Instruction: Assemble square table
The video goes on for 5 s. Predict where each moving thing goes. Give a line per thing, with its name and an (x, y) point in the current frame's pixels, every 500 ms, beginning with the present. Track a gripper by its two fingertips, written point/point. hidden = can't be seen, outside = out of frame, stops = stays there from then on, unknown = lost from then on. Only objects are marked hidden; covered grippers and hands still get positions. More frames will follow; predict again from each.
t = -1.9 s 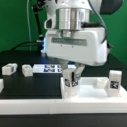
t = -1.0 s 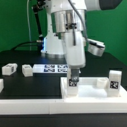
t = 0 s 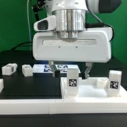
gripper: (59, 78)/(82, 79) (62, 78)/(78, 80) (66, 79)/(74, 80) (71, 79)/(71, 82) (73, 78)/(71, 82) (68, 77)/(80, 83) (58, 79)/(81, 82) (63, 80)/(75, 82) (65, 80)/(72, 82) (68, 80)/(69, 82) (72, 80)/(69, 83)

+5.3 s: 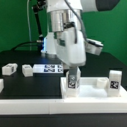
gripper: (67, 76)/(70, 81) (67, 78)/(82, 82) (62, 80)/(84, 83) (69, 81)/(77, 83) (70, 80)/(73, 83) (77, 81)/(74, 83) (77, 81)/(72, 83) (76, 79)/(77, 85) (67, 79)/(82, 84) (68, 80)/(80, 83) (70, 80)/(76, 83)

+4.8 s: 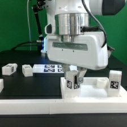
white table leg: (73, 84) (72, 85) (71, 84) stops
gripper: (70, 81)/(77, 83) (72, 80)/(73, 83) (74, 80)/(70, 83) (75, 78)/(68, 85) (89, 65)/(84, 70) (89, 65)/(83, 71) (85, 65)/(85, 72) (84, 66)/(84, 73) (86, 72)/(87, 78) (86, 77)/(88, 84) (84, 80)/(86, 88)

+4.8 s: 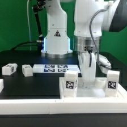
white table leg: (71, 85) (71, 85) (67, 83) (67, 83) (66, 81) (72, 81) (77, 81) (81, 80) (85, 77) (94, 73) (96, 70)
white square tabletop: (90, 91) (90, 91) (88, 90) (88, 90) (83, 87) (82, 86) (77, 85) (71, 84) (67, 82) (71, 80) (71, 79)
white table leg: (112, 84) (112, 84) (109, 84) (109, 84) (105, 80) (106, 78) (103, 75) (96, 71) (88, 68) (83, 65) (78, 63)
gripper: (84, 80)/(86, 88) (84, 81)/(85, 86) (85, 83)/(85, 84) (85, 83)/(85, 84) (79, 80)/(79, 80) (73, 80)/(73, 80) (61, 79)/(62, 79) (57, 79)/(58, 79) (45, 79)/(46, 79) (45, 79)/(46, 79) (48, 80)/(50, 80)

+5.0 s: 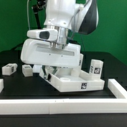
white table leg: (96, 70) (83, 66) (91, 68) (94, 69) (97, 70) (102, 71) stops
white square tabletop: (71, 79) (60, 78) (73, 82) (79, 84) (85, 86) (91, 87) (91, 89) stops
white table leg: (78, 63) (55, 62) (59, 66) (61, 67) (64, 69) (68, 70) (68, 71) stops
gripper: (48, 80)/(50, 80) (46, 83)/(47, 83) (68, 87)/(68, 87) (73, 89)/(73, 88) (86, 93)/(85, 93) (91, 93)/(91, 93) (94, 92)/(88, 93) (94, 93)/(88, 93) (92, 76)/(87, 79) (68, 55)/(69, 60) (60, 53)/(71, 58)

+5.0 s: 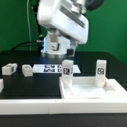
gripper: (60, 53)/(71, 58) (41, 54)/(58, 56) (39, 56)/(58, 58) (22, 58)/(40, 58) (23, 61)/(40, 59) (21, 66)/(37, 63) (21, 67)/(38, 64) (18, 67)/(34, 65) (18, 70)/(34, 68) (20, 72)/(31, 70) (22, 72)/(29, 71)

